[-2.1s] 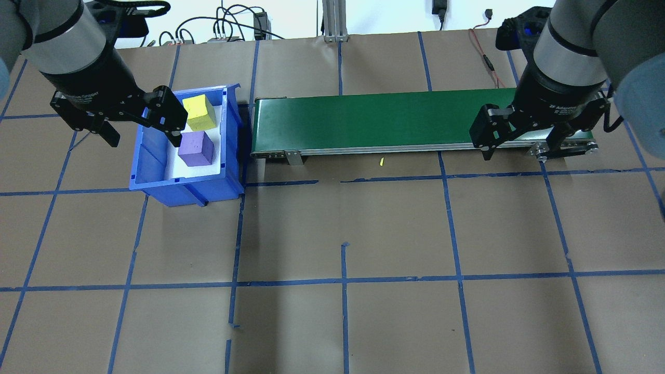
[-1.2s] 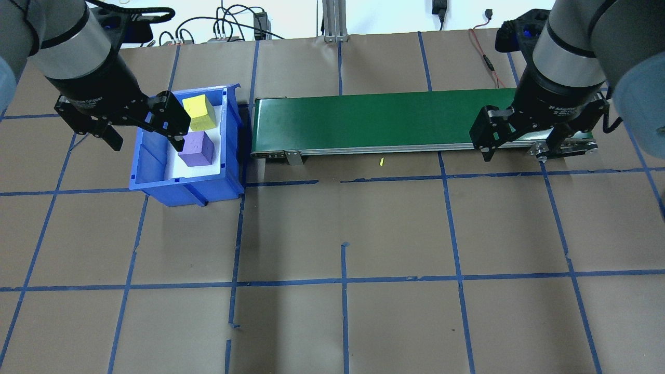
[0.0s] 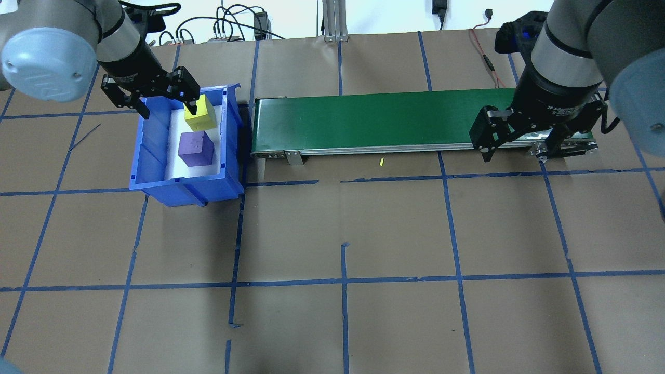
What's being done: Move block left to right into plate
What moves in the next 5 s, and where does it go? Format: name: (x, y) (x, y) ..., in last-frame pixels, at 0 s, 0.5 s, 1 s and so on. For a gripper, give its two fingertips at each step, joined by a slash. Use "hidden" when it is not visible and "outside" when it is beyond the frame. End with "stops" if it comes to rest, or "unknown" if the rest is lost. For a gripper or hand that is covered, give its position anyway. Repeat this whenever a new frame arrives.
purple block: (195, 149) (195, 149) (195, 148) (196, 139) (209, 108) (252, 99) (269, 114) (282, 116) (296, 115) (309, 115) (324, 114)
robot's left gripper: (150, 116)/(194, 112) (163, 130)/(200, 127) (190, 154)/(201, 153) (186, 143)/(197, 142) (203, 108)/(216, 106) (250, 100)/(267, 100) (254, 113)/(291, 112) (248, 102)/(287, 102) (195, 87)/(236, 85) (167, 88)/(206, 86) (179, 100)/(214, 98)
robot's right gripper: (487, 157)/(547, 149) (486, 158)/(546, 151) (487, 156)/(547, 149) (488, 156)/(549, 148) (480, 147)/(537, 138) (456, 123)/(508, 117) (425, 104)/(469, 103) (403, 96)/(443, 101) (393, 89)/(430, 96) (390, 84)/(425, 92) (385, 92)/(420, 101)

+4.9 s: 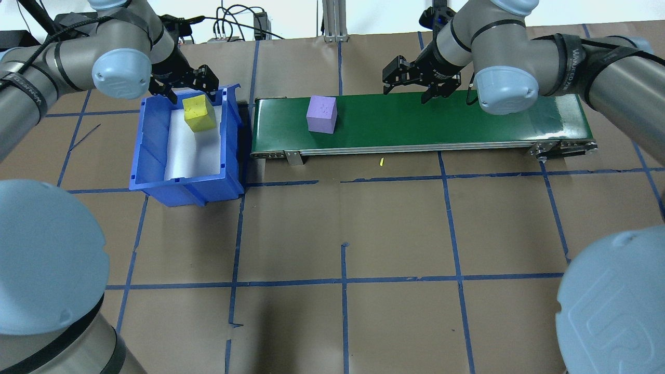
purple block: (322, 114) (336, 113) (350, 113) (363, 112) (378, 112) (392, 111) (404, 111) (426, 105) (456, 98) (469, 98) (482, 98)
yellow block: (199, 113) (199, 114) (195, 111) (177, 101) (206, 98) (255, 106) (278, 114) (289, 117) (303, 116) (317, 115) (330, 114)
robot's left gripper: (178, 99)/(213, 97) (184, 107)/(205, 105) (195, 109)/(205, 108) (176, 97)/(188, 96) (204, 93)/(217, 93) (257, 101)/(271, 100) (262, 109)/(298, 107) (247, 103)/(285, 102) (178, 112)/(224, 111) (128, 131)/(183, 130) (127, 140)/(183, 139)
robot's right gripper: (386, 91)/(421, 100) (385, 97)/(419, 106) (382, 96)/(417, 106) (381, 98)/(415, 108) (381, 96)/(415, 106) (381, 97)/(414, 107) (391, 105)/(402, 108) (433, 90)/(445, 89) (473, 83)/(510, 74) (485, 96)/(523, 91) (490, 90)/(525, 88)

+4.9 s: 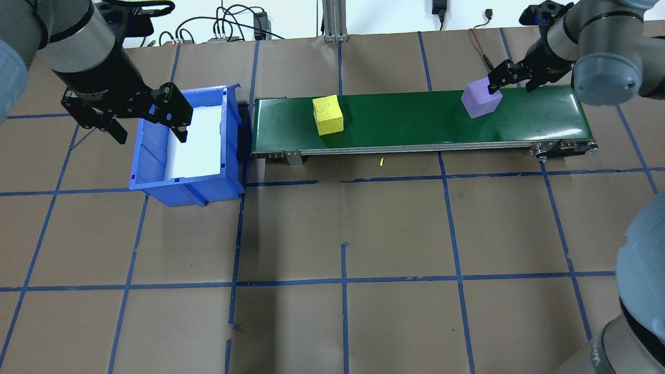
purple block: (481, 98) (494, 98) (509, 99) (561, 90) hidden hidden hidden hidden hidden hidden hidden
yellow block: (328, 114) (341, 114) (354, 114) (367, 113) (380, 112) (394, 112) (407, 111) (421, 111) (436, 111) (450, 110) (464, 110)
robot's right gripper: (490, 91)/(526, 89) (485, 83)/(518, 84) (500, 96)/(507, 96) (582, 89)/(590, 84) outside outside outside (622, 118)/(662, 111) (542, 83)/(579, 88) (477, 93)/(511, 102) (460, 96)/(493, 104)

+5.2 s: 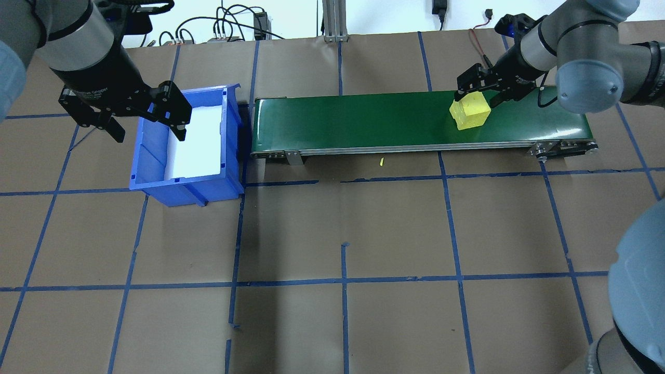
yellow block: (470, 110) (486, 107) (560, 100) (664, 114) hidden hidden hidden hidden hidden hidden hidden
robot's right gripper: (457, 99)/(489, 105) (474, 116)/(484, 116) (546, 92)/(555, 87) outside outside outside outside outside (605, 141)/(649, 128) (520, 118)/(570, 106) (464, 127)/(514, 113)

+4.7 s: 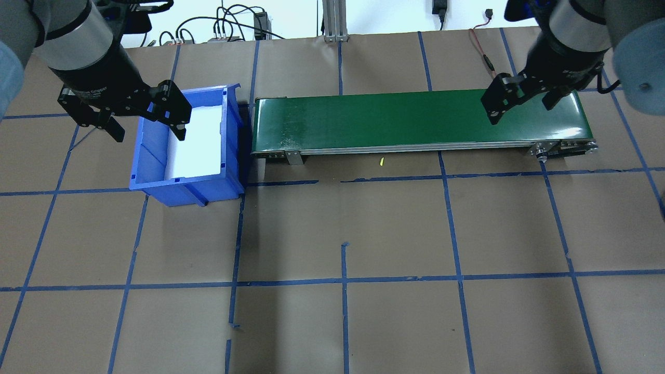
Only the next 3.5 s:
robot's right gripper: (493, 120)/(544, 107) (462, 127)/(512, 112) (464, 125)/(515, 110) (465, 128)/(515, 114) (465, 130)/(515, 116) stops

